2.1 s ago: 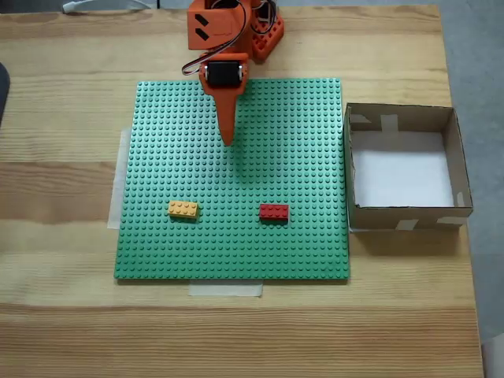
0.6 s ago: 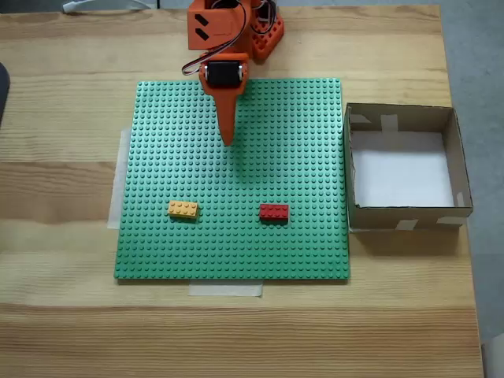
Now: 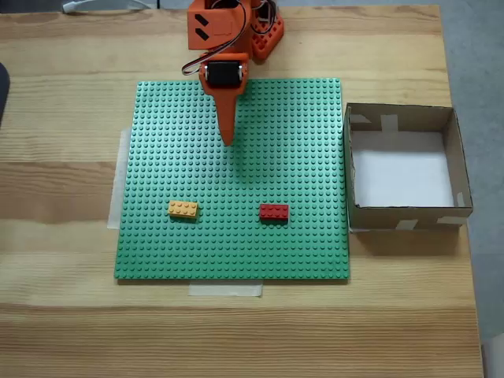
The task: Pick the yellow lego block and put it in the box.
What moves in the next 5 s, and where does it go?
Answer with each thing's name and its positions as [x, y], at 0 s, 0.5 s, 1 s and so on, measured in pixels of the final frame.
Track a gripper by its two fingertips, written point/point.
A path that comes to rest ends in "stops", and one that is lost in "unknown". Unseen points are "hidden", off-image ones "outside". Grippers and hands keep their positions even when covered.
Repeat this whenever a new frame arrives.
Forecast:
orange robot gripper: [227, 145]/[228, 143] [227, 145]/[228, 143] [227, 145]/[228, 143] [227, 145]/[228, 143] [223, 141]/[224, 139] [217, 135]/[218, 133] [204, 130]/[205, 128] [181, 145]/[182, 142] [165, 169]/[166, 165] [147, 202]/[152, 191] [160, 220]/[166, 198]

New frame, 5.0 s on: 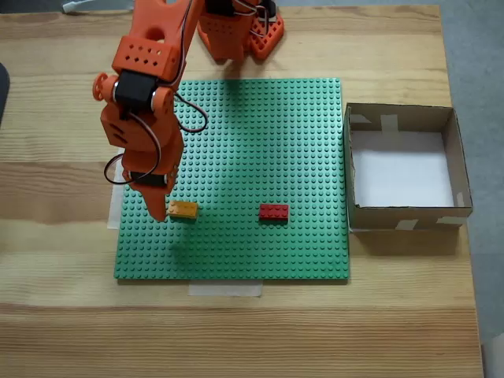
yellow lego block: [183, 209] [183, 209] [183, 209] [183, 209] [183, 209] [183, 211] [183, 210] [183, 209] [184, 196] [184, 179] [217, 156]
orange robot gripper: [160, 220]/[166, 198] [167, 227]/[173, 200] [174, 234]/[180, 202] [178, 237]/[184, 202] [178, 237]/[184, 202] [180, 230]/[185, 204] [182, 224]/[185, 204] [182, 221]/[185, 204] [184, 208]/[185, 191] [186, 189]/[187, 173] [224, 164]/[221, 150]

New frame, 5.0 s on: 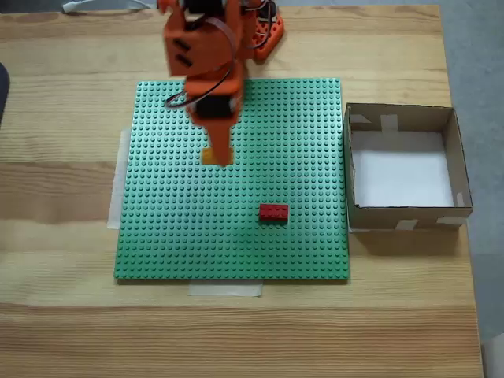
yellow lego block: [217, 156] [272, 138] [335, 115] [367, 112] [398, 129] [414, 156] [407, 169] [409, 179] stops
orange robot gripper: [224, 164]/[221, 150] [283, 143]/[276, 132] [350, 117]/[338, 108] [383, 112]/[367, 103] [412, 131]/[395, 120] [428, 159]/[410, 148] [421, 171]/[404, 161] [421, 174]/[403, 165] [430, 170]/[413, 163] [373, 158]/[362, 152] [316, 145]/[311, 142]

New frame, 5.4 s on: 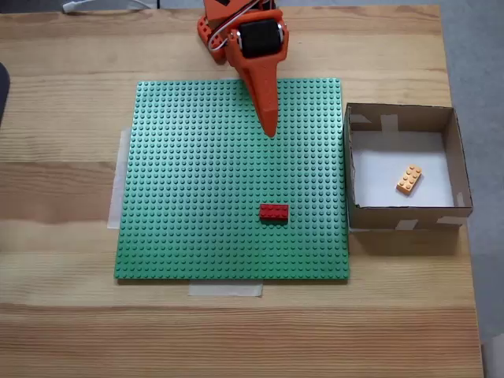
orange robot gripper: [271, 135]/[270, 133] [228, 138]/[228, 135] [225, 146]/[226, 144] stops

